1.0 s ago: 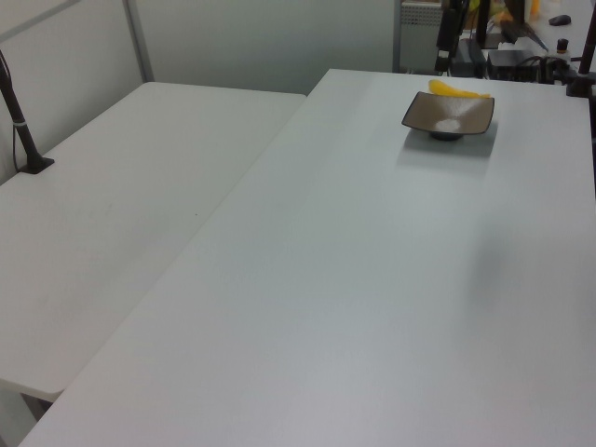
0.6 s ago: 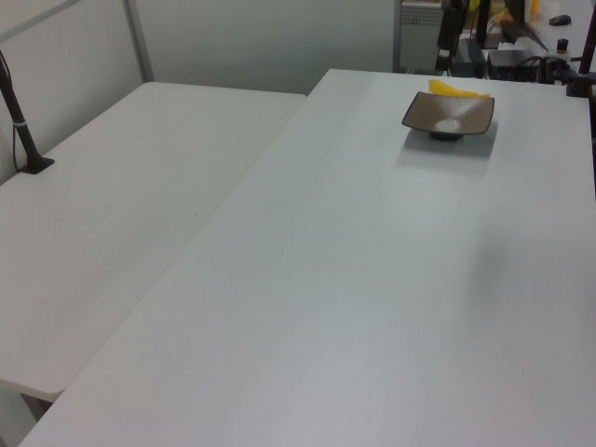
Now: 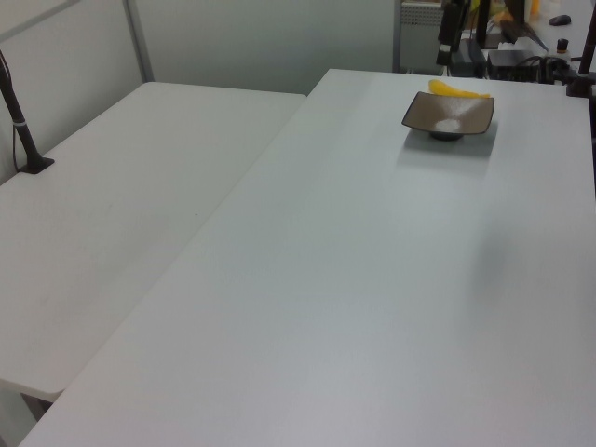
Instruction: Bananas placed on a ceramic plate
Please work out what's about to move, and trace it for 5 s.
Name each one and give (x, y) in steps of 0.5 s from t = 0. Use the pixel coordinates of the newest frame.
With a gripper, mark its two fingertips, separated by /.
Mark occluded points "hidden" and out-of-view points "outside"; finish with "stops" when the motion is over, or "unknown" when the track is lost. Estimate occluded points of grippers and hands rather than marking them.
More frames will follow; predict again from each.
yellow banana: (458, 91) (458, 91) (458, 91) (458, 91) (458, 91) (458, 91) (458, 91) (458, 91) (458, 91) (459, 78) (457, 46)
black robot gripper: (442, 64)/(453, 50) (439, 39)/(455, 28) (427, 29)/(450, 20) (432, 39)/(454, 29) (440, 39)/(463, 29) (443, 47)/(466, 36) (444, 68)/(464, 58) (443, 87)/(461, 75) (445, 94)/(453, 86) (446, 82)/(452, 74) (444, 52)/(451, 43)

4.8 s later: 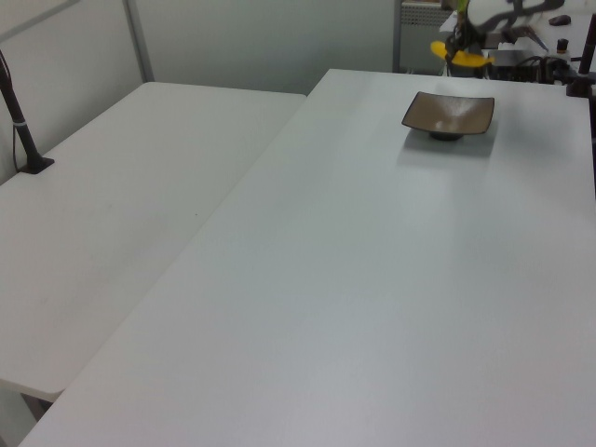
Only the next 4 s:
yellow banana: (461, 55) (452, 31) (446, 55) (442, 82) (442, 102) (447, 108) (445, 117) stops
black robot gripper: (447, 61)/(453, 52) (439, 37)/(447, 27) (438, 62)/(445, 52) (437, 90)/(443, 78) (437, 109)/(444, 97) (441, 110)/(449, 97) (445, 85)/(457, 69) (464, 57)/(475, 44) (456, 72)/(466, 57)

